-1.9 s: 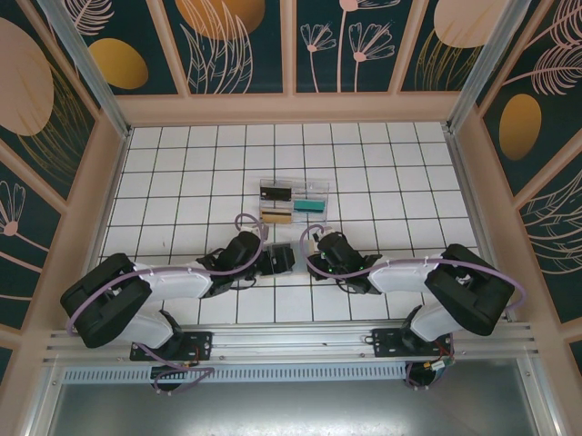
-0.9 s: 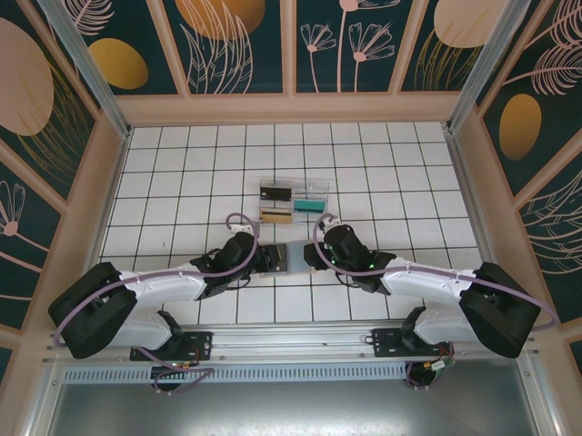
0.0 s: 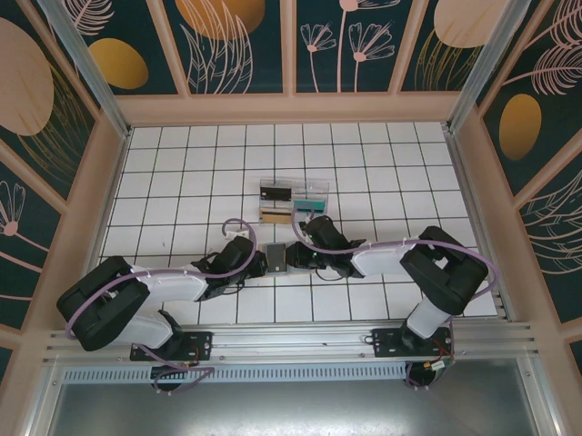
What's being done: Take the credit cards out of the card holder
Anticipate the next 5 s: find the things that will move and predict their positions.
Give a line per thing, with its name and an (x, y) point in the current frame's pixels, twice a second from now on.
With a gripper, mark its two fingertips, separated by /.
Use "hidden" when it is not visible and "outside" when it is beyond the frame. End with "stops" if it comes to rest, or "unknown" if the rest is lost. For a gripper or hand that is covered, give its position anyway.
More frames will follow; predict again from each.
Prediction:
black credit card: (276, 257) (276, 257) (278, 257) (282, 256) (281, 255) (290, 254) (305, 252) hidden hidden hidden hidden
robot's left gripper: (261, 259)/(264, 259) (262, 259)/(265, 259) (263, 259)/(263, 259) (263, 257)/(264, 257) (263, 257)/(264, 257) (263, 257)/(263, 257) (262, 258)/(262, 258) (251, 250)/(267, 246) (228, 249)/(254, 243) (212, 253)/(238, 246) (211, 254)/(237, 247)
robot's right gripper: (286, 256)/(290, 256) (285, 257)/(288, 258) (288, 257)/(288, 257) (293, 255)/(296, 256) (288, 254)/(291, 255) (298, 255)/(298, 255) (313, 250)/(313, 250) (313, 227)/(313, 227) (278, 204)/(278, 204) (276, 196)/(276, 196) (279, 198)/(279, 198)

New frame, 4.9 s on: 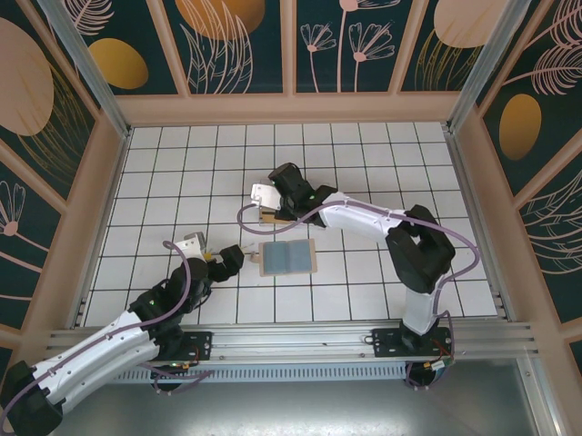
robot's left gripper: (211, 254)/(237, 247) (211, 255)/(237, 247) (211, 255)/(238, 248) (214, 257)/(240, 250) (241, 253)/(259, 250) (259, 256)/(273, 254) (264, 258)/(277, 256) (270, 258)/(285, 255) (271, 257)/(292, 253) (277, 258)/(295, 255) (268, 255)/(288, 252)
robot's right gripper: (279, 198)/(279, 197) (276, 197)/(277, 193) (279, 188)/(281, 181) (282, 184)/(285, 177) (306, 221)/(313, 217) (314, 253)/(320, 252) (311, 255)/(316, 255) stops

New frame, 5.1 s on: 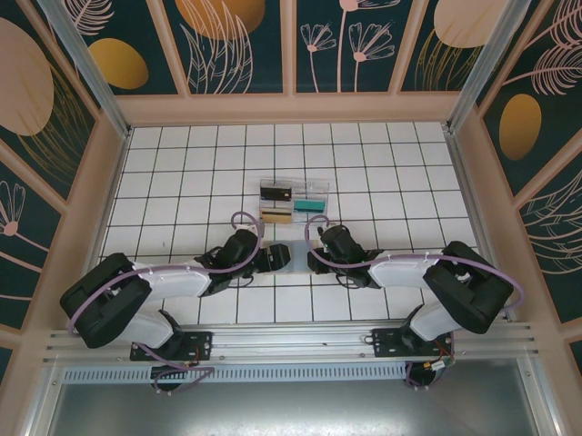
robot's left gripper: (268, 256)/(288, 253) (272, 257)/(291, 254) (274, 257)/(295, 254) (279, 259)/(299, 257) (285, 257)/(306, 255) (275, 252)/(287, 250) (268, 257)/(276, 256) (268, 259)/(274, 258) stops
robot's right gripper: (310, 257)/(316, 256) (310, 257)/(316, 256) (310, 256)/(315, 256) (310, 256)/(315, 256) (311, 255)/(317, 254) (314, 247)/(320, 248) (294, 251)/(298, 252) (288, 252)/(291, 253) stops

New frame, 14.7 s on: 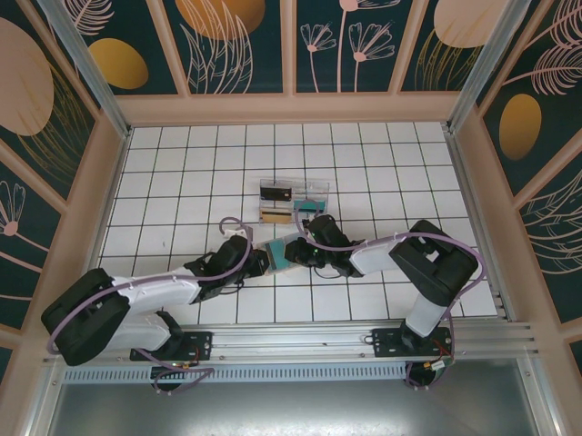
robot's right gripper: (285, 253)/(288, 254) (287, 253)/(291, 254) (288, 253)/(290, 254) (289, 254)/(290, 254) (297, 253)/(297, 253) (290, 246)/(293, 247) (291, 250)/(294, 251) (292, 251)/(292, 251) (299, 252)/(299, 252) (293, 248)/(297, 249) (290, 250)/(294, 250)

